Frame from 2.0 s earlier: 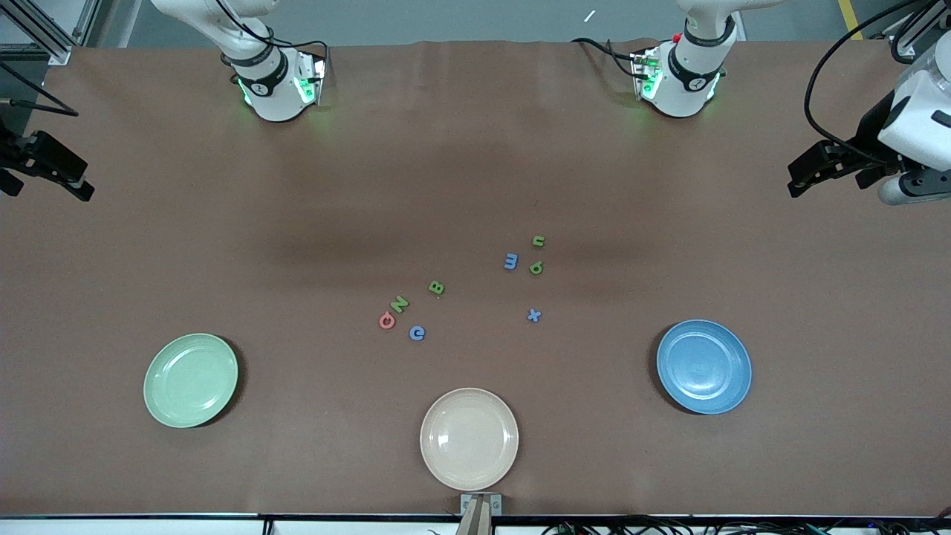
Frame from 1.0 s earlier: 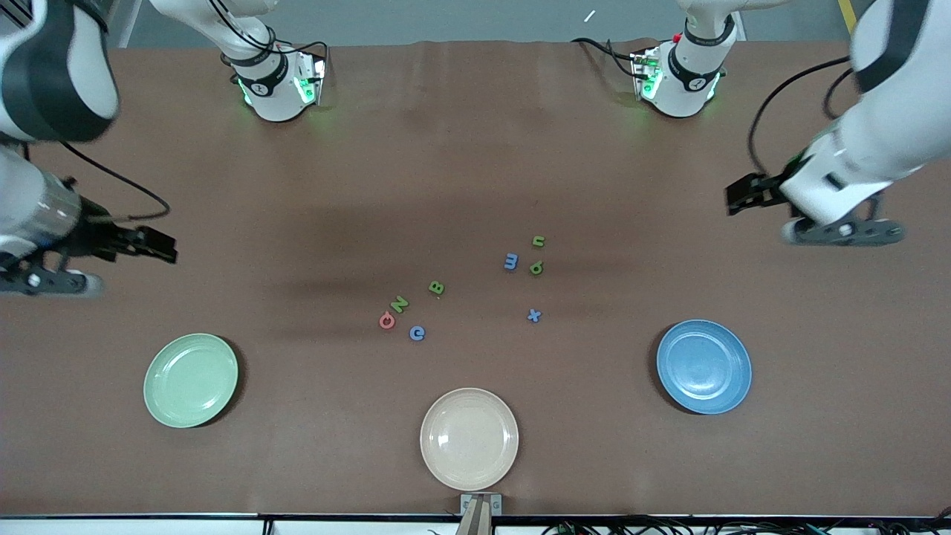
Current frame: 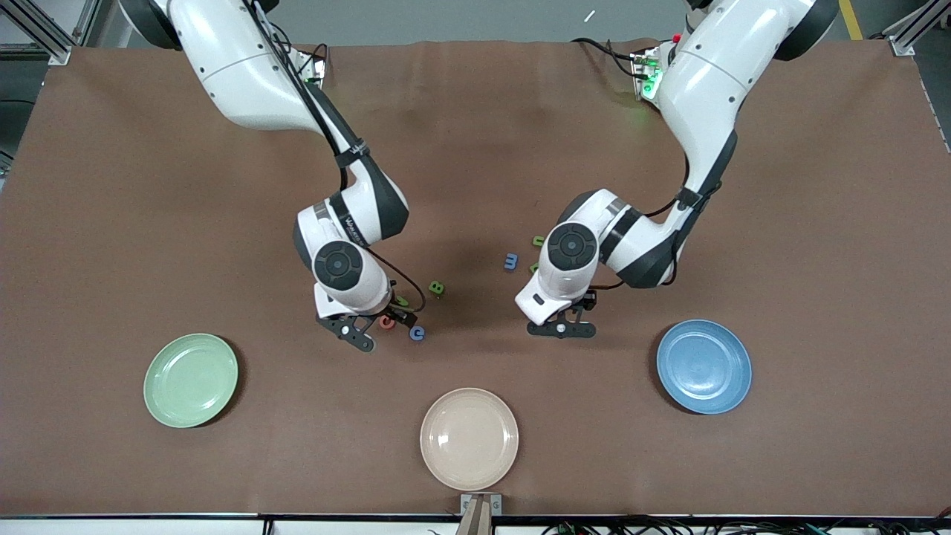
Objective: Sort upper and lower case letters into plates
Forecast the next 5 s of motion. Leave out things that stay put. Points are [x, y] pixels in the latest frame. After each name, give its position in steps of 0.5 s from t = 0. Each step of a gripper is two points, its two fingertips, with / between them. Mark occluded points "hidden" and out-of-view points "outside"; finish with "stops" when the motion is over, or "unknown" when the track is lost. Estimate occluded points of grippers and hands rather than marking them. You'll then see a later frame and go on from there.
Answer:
green letter N: [400, 303] hidden hidden hidden hidden hidden hidden [193, 389] stops
robot's left gripper: [540, 307]/[573, 308] [534, 307]/[565, 314] [527, 308]/[553, 315] [532, 313]/[542, 316] [596, 341]/[607, 342] [693, 345]/[705, 345] [682, 348]/[712, 345] [605, 314]/[642, 301] [533, 287]/[560, 268] [528, 275]/[550, 259] [531, 271]/[542, 261]
robot's right gripper: [370, 299]/[403, 319] [383, 291]/[411, 312] [393, 298]/[408, 309] [390, 304]/[401, 311] [272, 355]/[287, 358] [170, 387]/[192, 382] [212, 379]/[255, 379] [322, 345]/[360, 358] [364, 320]/[399, 333] [375, 315]/[401, 326] [382, 318]/[395, 323]

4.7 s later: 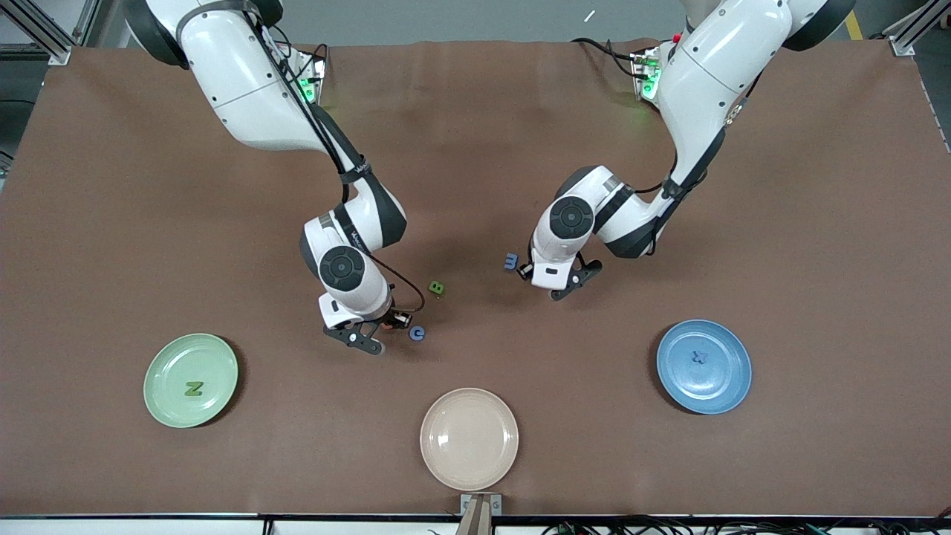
robot's left gripper: [530, 272]/[548, 259] [531, 271]/[542, 262] [590, 303]/[602, 294] [693, 330]/[707, 323] [702, 337]/[725, 327] [640, 303]/[680, 291] [569, 252]/[606, 243] [525, 235]/[556, 238] [523, 237]/[544, 239] stops
robot's right gripper: [381, 317]/[396, 323] [376, 323]/[389, 328] [305, 357]/[319, 363] [214, 372]/[230, 375] [188, 372]/[212, 374] [203, 371]/[239, 375] [315, 348]/[349, 359] [387, 341]/[421, 350] [399, 338]/[433, 345] [403, 338]/[430, 343] [413, 340]/[419, 341]

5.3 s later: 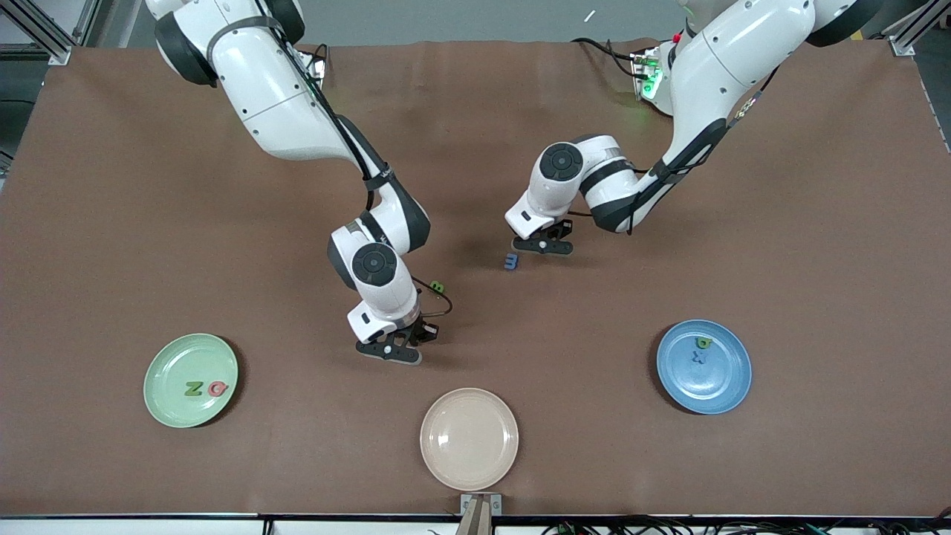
blue letter C: hidden hidden [419, 331] [416, 334] [365, 351] hidden [198, 376] hidden [192, 370] stops
green letter u: hidden hidden [627, 305] hidden [707, 342] [710, 344] hidden hidden [700, 349] stops
robot's left gripper: [526, 237]/[544, 239] [545, 251]/[555, 251] [613, 298]/[625, 295] [686, 328]/[697, 324] [695, 334]/[706, 330] [706, 340]/[716, 336] [698, 345]/[709, 341] [688, 354]/[714, 344] [615, 322]/[654, 310] [533, 278]/[566, 267] [506, 261]/[537, 255]
robot's right gripper: [414, 341]/[415, 341] [402, 339]/[417, 342] [404, 326]/[429, 332] [410, 326]/[424, 330] [373, 343]/[387, 347] [243, 370]/[260, 370] [172, 371]/[191, 367] [199, 369]/[241, 362] [331, 332]/[371, 343] [405, 299]/[440, 315] [416, 288]/[449, 303]

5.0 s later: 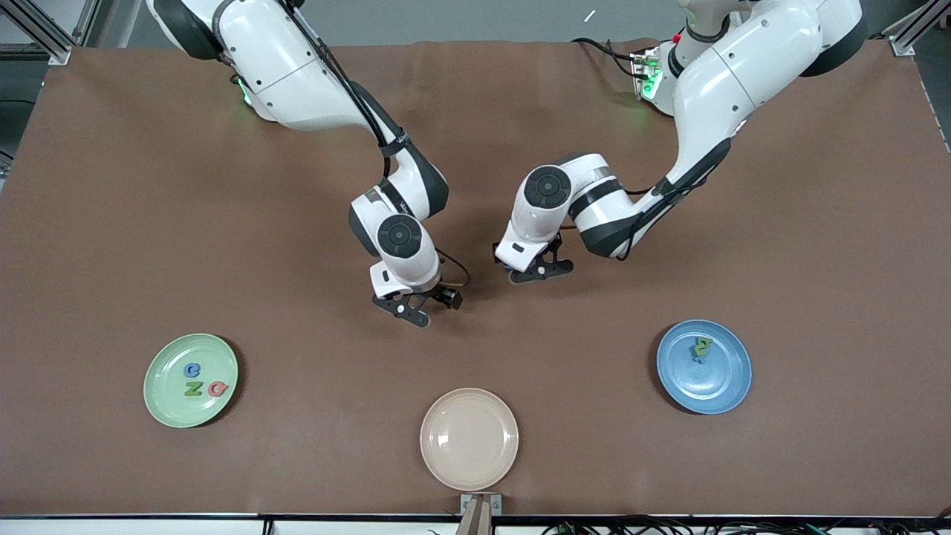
green letter B: hidden [437, 287] [422, 302] hidden hidden hidden hidden [205, 373] stops
blue letter m: hidden hidden hidden hidden hidden hidden hidden hidden hidden [851, 283] [815, 251]
robot's left gripper: [506, 261]/[537, 255] [500, 261]/[527, 261] [500, 259]/[524, 260] [506, 260]/[518, 260] [510, 264]/[521, 264] [555, 294]/[566, 292] [636, 317]/[649, 315] [725, 334]/[739, 333] [818, 308]/[835, 306] [858, 288]/[878, 288] [800, 238]/[818, 237]
robot's right gripper: [416, 288]/[449, 304] [431, 283]/[449, 291] [420, 293]/[433, 299] [308, 346]/[322, 350] [180, 370]/[196, 366] [165, 368]/[181, 365] [177, 368]/[192, 366] [164, 371]/[205, 366] [103, 347]/[154, 344] [44, 281]/[105, 277] [36, 231]/[99, 229]

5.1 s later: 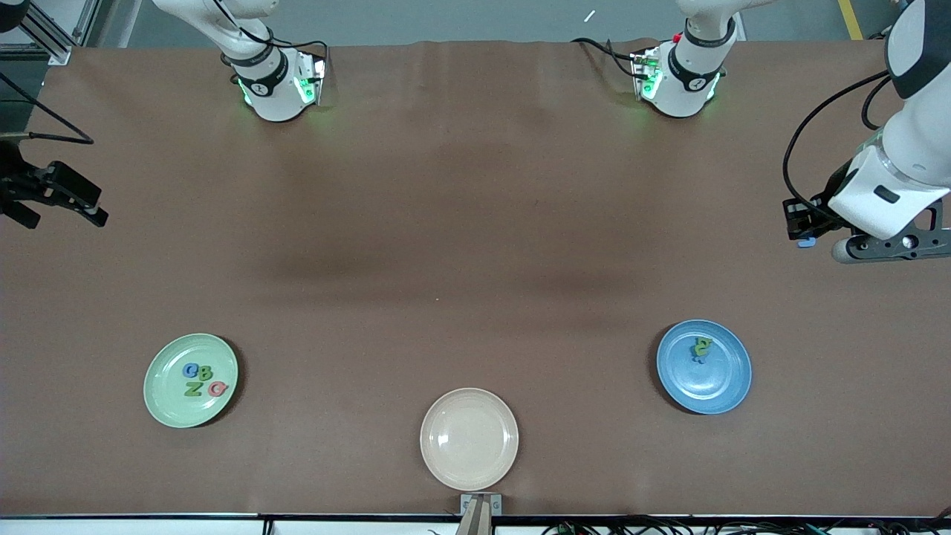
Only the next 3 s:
blue letter m: [805, 242] [777, 273] [750, 303] [722, 333] [715, 336] [709, 338] [706, 339]
robot's left gripper: [791, 236]/[809, 235] [781, 278]/[796, 276] [744, 311]/[756, 309] [713, 329]/[724, 328] [713, 342]/[739, 339] [786, 281]/[841, 273] [818, 220]/[881, 210]
robot's right gripper: [41, 225]/[104, 223] [42, 206]/[104, 204] [41, 205]/[103, 204] [45, 200]/[107, 199] stops

